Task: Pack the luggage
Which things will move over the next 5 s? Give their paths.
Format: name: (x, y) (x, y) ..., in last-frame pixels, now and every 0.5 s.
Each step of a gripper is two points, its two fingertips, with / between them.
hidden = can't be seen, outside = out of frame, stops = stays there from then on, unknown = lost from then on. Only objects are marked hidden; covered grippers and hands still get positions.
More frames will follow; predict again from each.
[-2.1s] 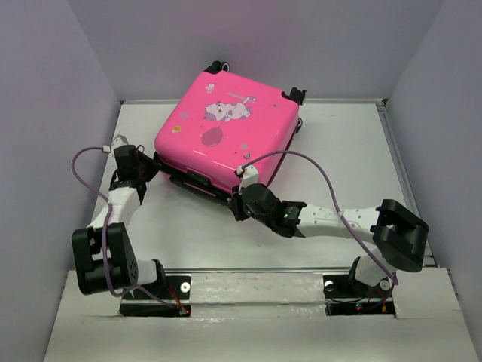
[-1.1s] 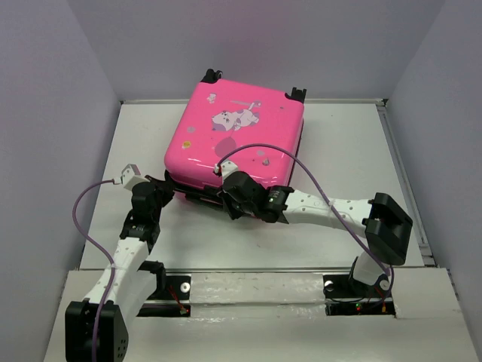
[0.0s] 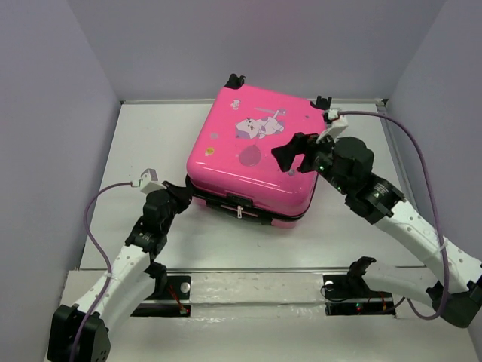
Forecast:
robot's left gripper: (189, 190)/(191, 189) (192, 193)/(194, 192) (209, 206)/(211, 205) (226, 166)/(247, 169) (196, 105)/(215, 94) (192, 99)/(207, 87) (200, 96)/(210, 85) (202, 92)/(206, 85) (202, 70)/(207, 61) (196, 90)/(202, 81) (193, 101)/(199, 91)
robot's right gripper: (271, 150)/(295, 145) (321, 141)/(339, 149) (303, 120)/(311, 126) (297, 116)/(305, 122) (299, 118)/(309, 120) (299, 121)/(311, 122) (299, 122)/(311, 124) (301, 123)/(313, 124) (301, 119)/(313, 123) (300, 118)/(313, 122) (301, 110)/(317, 110)

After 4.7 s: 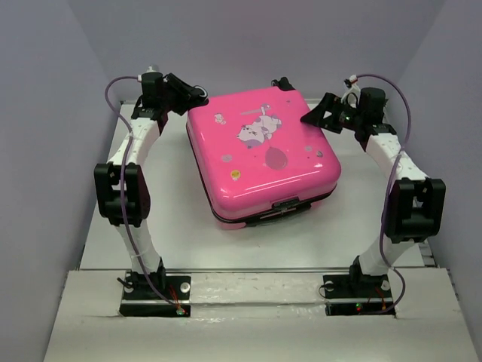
pink hard-shell suitcase: (261, 155) (261, 155) (260, 155) (260, 155) (260, 155) (261, 153) (261, 152) (262, 152) (268, 154) (274, 156) (278, 157)
robot's left gripper: (195, 100)/(201, 91) (195, 106)/(201, 97) (194, 106)/(204, 93) (162, 113)/(176, 100) (186, 195)/(191, 189) (207, 203)/(211, 201) (213, 207)/(216, 206) (210, 214)/(213, 212) (219, 214)/(222, 213) (217, 203)/(219, 201) (201, 179)/(212, 172)
robot's right gripper: (301, 118)/(314, 123) (278, 132)/(288, 127) (255, 218)/(259, 215) (275, 219)/(281, 217) (274, 211)/(281, 209) (281, 205)/(283, 205) (285, 203)/(285, 203) (256, 212)/(256, 212) (255, 222)/(255, 222) (216, 223)/(216, 223) (214, 239)/(231, 219)

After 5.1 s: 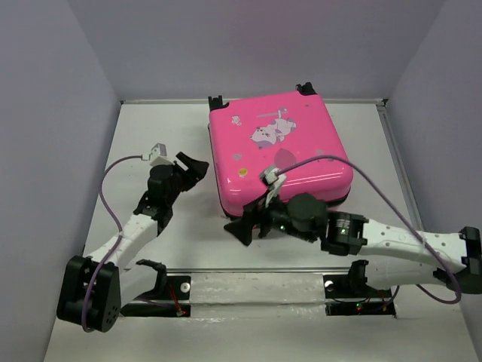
pink hard-shell suitcase: (279, 158) (279, 158) (279, 158) (281, 158) (274, 158) (247, 152) (245, 152) (249, 153) (251, 153) (252, 149) (239, 142)
robot's left gripper: (195, 172)/(208, 163) (203, 108)/(216, 95) (214, 102)/(227, 89) (224, 99)/(230, 91) (216, 103)/(221, 95) (166, 138)/(171, 127) (158, 153)/(165, 141) (166, 155)/(173, 143) (165, 145)/(172, 135) (167, 137)/(173, 127) (157, 156)/(162, 145)
robot's right gripper: (224, 223)/(242, 206) (319, 130)/(343, 136) (329, 159)/(352, 166) (363, 182)/(363, 182) (346, 193)/(346, 193) (319, 144)/(324, 146) (303, 122)/(312, 122) (264, 238)/(265, 237) (307, 201)/(308, 201) (308, 185)/(308, 185) (300, 158)/(309, 165)

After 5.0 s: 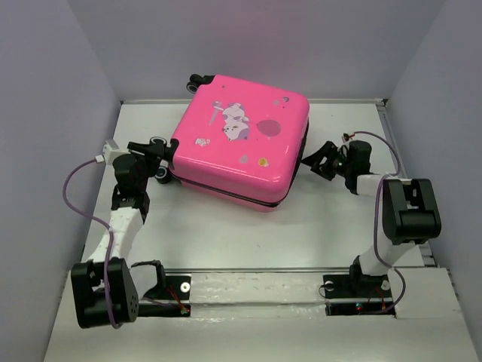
robot's left gripper: (157, 154)/(162, 144) (151, 157)/(161, 141) (148, 147)/(157, 137) (204, 198)/(206, 197) (218, 198)/(220, 197) (221, 195)/(224, 194) (226, 190)/(228, 190) (235, 192)/(237, 191) (203, 175)/(221, 169) (156, 147)/(171, 132) (151, 150)/(162, 133)
robot's right gripper: (301, 160)/(309, 167) (296, 188)/(296, 188) (279, 207)/(285, 204) (273, 204)/(281, 200) (271, 202)/(281, 199) (276, 200)/(281, 198) (269, 208)/(269, 208) (258, 209)/(258, 209) (243, 204)/(243, 204) stops

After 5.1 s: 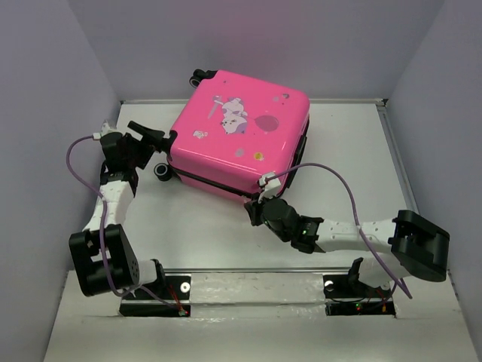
pink hard-shell suitcase: (237, 138) (237, 137) (238, 137) (237, 141) (236, 146) (257, 152) (271, 143) (253, 142) (245, 143) stops
robot's left gripper: (152, 150)/(163, 133) (157, 144)/(162, 131) (159, 140)/(164, 128) (157, 152)/(164, 141) (156, 164)/(165, 154) (175, 168)/(185, 158) (215, 183)/(228, 178) (252, 216)/(262, 220) (247, 210)/(258, 213) (238, 196)/(255, 200) (239, 193)/(253, 196)
robot's right gripper: (243, 205)/(243, 205) (242, 206)/(242, 206) (228, 202)/(228, 202) (192, 195)/(192, 195) (172, 221)/(184, 204) (301, 141)/(324, 145) (309, 112)/(329, 116) (266, 92)/(283, 92) (289, 148)/(295, 146) (279, 210)/(288, 208) (268, 208)/(276, 204)

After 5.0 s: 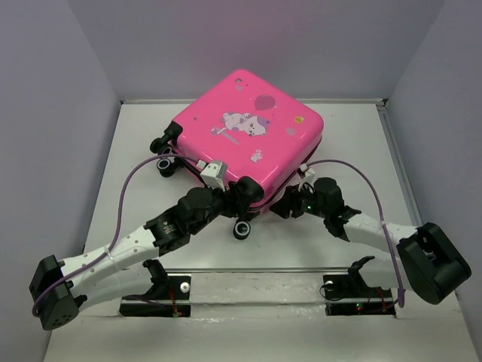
pink hard-shell suitcase: (245, 143) (245, 143) (245, 143) (247, 143) (240, 135) (231, 135) (232, 137) (236, 137) (241, 138) stops
robot's left gripper: (239, 193)/(253, 196) (240, 193)/(253, 197) (241, 192)/(254, 196) (251, 189)/(264, 191) (253, 185)/(265, 186) (245, 173)/(257, 172) (265, 181)/(281, 180) (260, 173)/(275, 173) (260, 177)/(274, 177) (256, 178)/(271, 176) (250, 201)/(260, 201)
robot's right gripper: (268, 208)/(276, 204) (267, 202)/(273, 199) (264, 204)/(264, 204) (257, 219)/(257, 219) (233, 202)/(233, 202) (214, 194)/(227, 192) (251, 209)/(269, 202) (249, 195)/(272, 188) (260, 189)/(284, 184) (264, 187)/(288, 183) (271, 190)/(289, 188)

